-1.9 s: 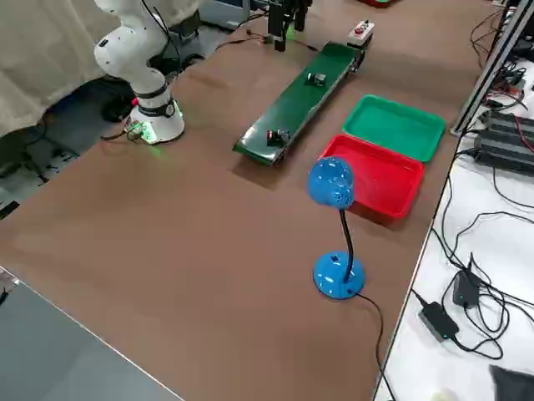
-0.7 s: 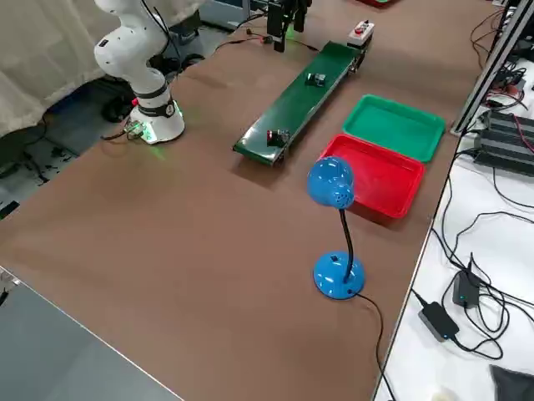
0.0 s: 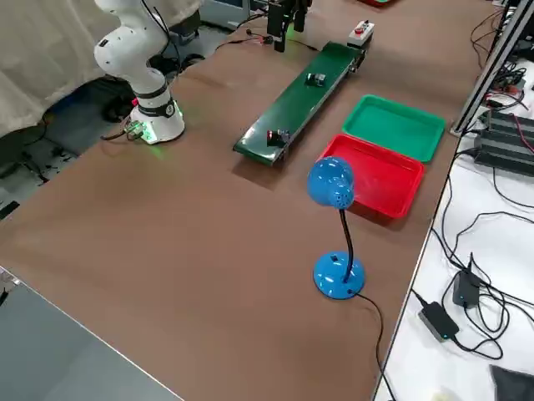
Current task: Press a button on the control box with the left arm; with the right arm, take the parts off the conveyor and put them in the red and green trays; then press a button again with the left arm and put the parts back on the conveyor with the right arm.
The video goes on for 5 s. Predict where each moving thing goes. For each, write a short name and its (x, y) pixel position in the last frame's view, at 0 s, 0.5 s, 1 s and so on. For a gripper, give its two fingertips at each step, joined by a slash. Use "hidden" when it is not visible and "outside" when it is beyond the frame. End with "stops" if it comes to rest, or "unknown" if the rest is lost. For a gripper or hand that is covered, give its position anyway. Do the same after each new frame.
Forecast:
robot's left gripper: outside outside (371, 2)/(372, 2) (365, 15)/(365, 15) (361, 20)/(361, 20) (362, 23)/(362, 23) (361, 27)/(362, 27) (362, 27)/(362, 27) (360, 26)/(360, 25) (376, 0)/outside outside
robot's right gripper: (282, 50)/(299, 32) (282, 51)/(299, 32) (282, 52)/(299, 34) (282, 54)/(299, 36) (282, 54)/(299, 36) (282, 54)/(299, 36) (283, 54)/(300, 35) (286, 51)/(302, 33) (288, 49)/(304, 31) (288, 48)/(304, 31) (303, 53)/(312, 36)

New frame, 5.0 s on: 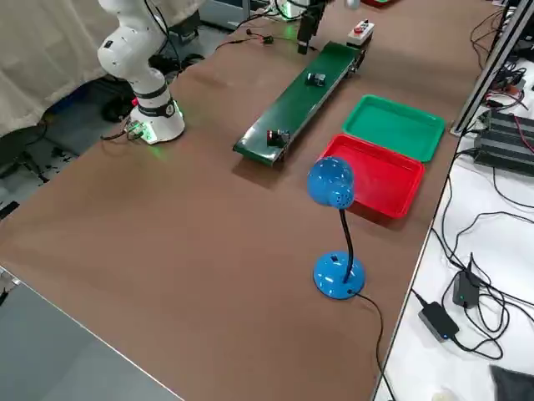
red-capped push-button part: (278, 137) (278, 137) (278, 137) (278, 137) (278, 137) (278, 137) (288, 131) (301, 123) (314, 115) (325, 127) (337, 143)
robot's right gripper: (303, 53)/(312, 36) (308, 86)/(309, 67) (296, 125)/(296, 106) (281, 136)/(282, 118) (280, 139)/(280, 122) (284, 135)/(284, 122) (285, 138)/(285, 125) (285, 136)/(285, 130) (314, 122)/(315, 115) (348, 139)/(350, 133) (354, 162)/(357, 156)

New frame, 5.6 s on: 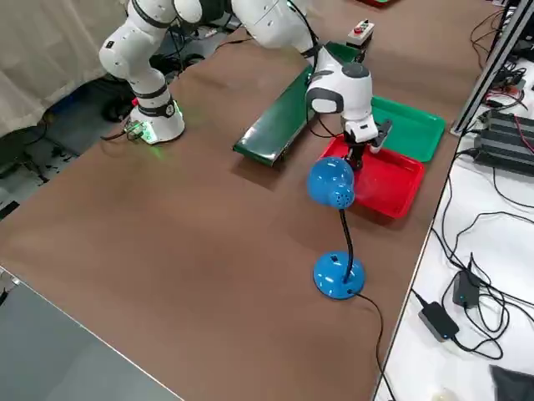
green-capped push-button part: (315, 79) (315, 79) (315, 79) (315, 79) (315, 79) (315, 79) (318, 78) (325, 74) (332, 71) (353, 91) (366, 107)
robot's right gripper: (355, 170)/(360, 161) (359, 152)/(368, 136) (353, 97)/(359, 81) (326, 82)/(335, 68) (312, 77)/(322, 65) (312, 78)/(321, 65) (314, 82)/(321, 71) (316, 82)/(320, 76) (334, 78)/(339, 72) (359, 97)/(364, 90) (367, 115)/(371, 108)

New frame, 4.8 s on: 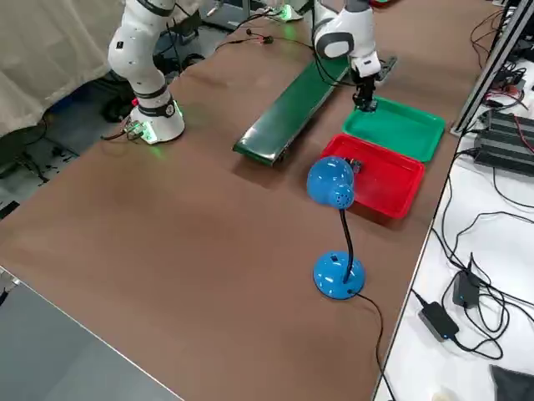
green-capped push-button part: (365, 104) (367, 113) (368, 123) stops
robot's right gripper: (365, 110)/(369, 103) (366, 124)/(371, 118) (368, 126)/(374, 118) (372, 125)/(383, 110) (366, 111)/(380, 96) (353, 94)/(368, 77) (313, 62)/(330, 44) (293, 51)/(311, 33) (289, 52)/(307, 34) stops

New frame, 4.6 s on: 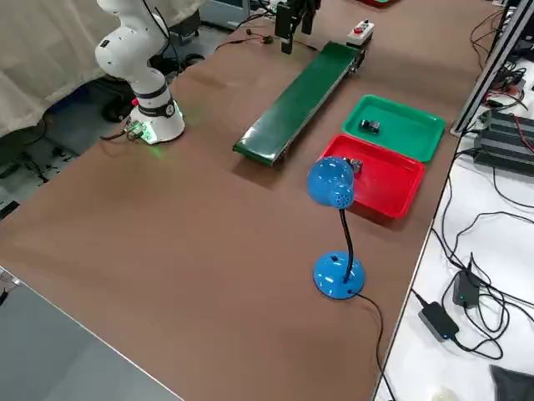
robot's left gripper: outside outside outside (368, 8)/(368, 8) (365, 20)/(365, 20) (362, 24)/(362, 24) stops

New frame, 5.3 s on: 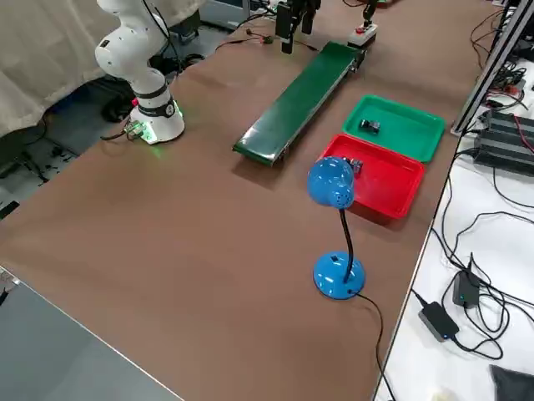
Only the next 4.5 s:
red-capped push-button part: (351, 165) (351, 165) (351, 165) (351, 165) (351, 165) (351, 165) (351, 164) (351, 163) (351, 162) (350, 143)
robot's left gripper: (368, 25)/(368, 25) (378, 10)/(378, 10) outside outside stops
robot's right gripper: (289, 52)/(307, 34) (289, 52)/(307, 34) (301, 49)/(316, 31) (328, 74)/(338, 54) (351, 132)/(359, 113) (354, 161)/(362, 143) (356, 168)/(364, 150) (356, 168)/(361, 156) (357, 165)/(359, 159) (355, 151)/(358, 144)

